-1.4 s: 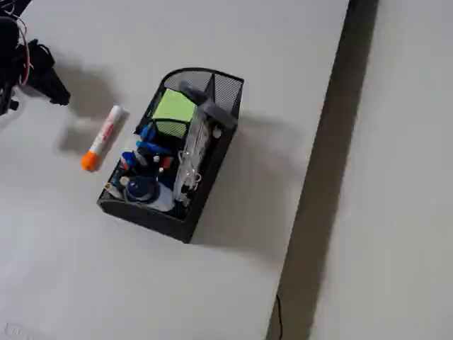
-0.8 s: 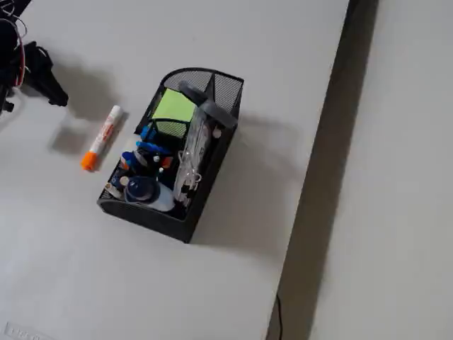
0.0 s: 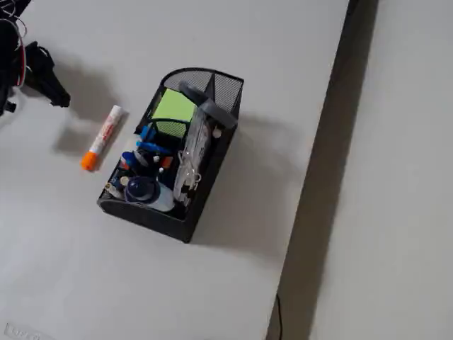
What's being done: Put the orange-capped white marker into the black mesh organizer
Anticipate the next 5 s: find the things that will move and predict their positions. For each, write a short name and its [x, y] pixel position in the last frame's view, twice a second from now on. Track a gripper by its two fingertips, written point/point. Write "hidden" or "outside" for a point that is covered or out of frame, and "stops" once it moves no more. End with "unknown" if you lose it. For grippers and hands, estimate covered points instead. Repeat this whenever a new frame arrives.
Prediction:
orange-capped white marker: [102, 138] [102, 138] [102, 138] [98, 138] [97, 126] [101, 96] [121, 109] [140, 122] [156, 136] [169, 147] [169, 147]
black robot gripper: [68, 102]/[63, 106] [85, 115]/[77, 117] [102, 127]/[92, 128] [107, 136]/[95, 132] [107, 124]/[92, 121] [113, 85]/[93, 93] [136, 100]/[121, 114] [155, 111]/[146, 134] [164, 101]/[158, 146] [159, 94]/[157, 150] [102, 98]/[98, 121]

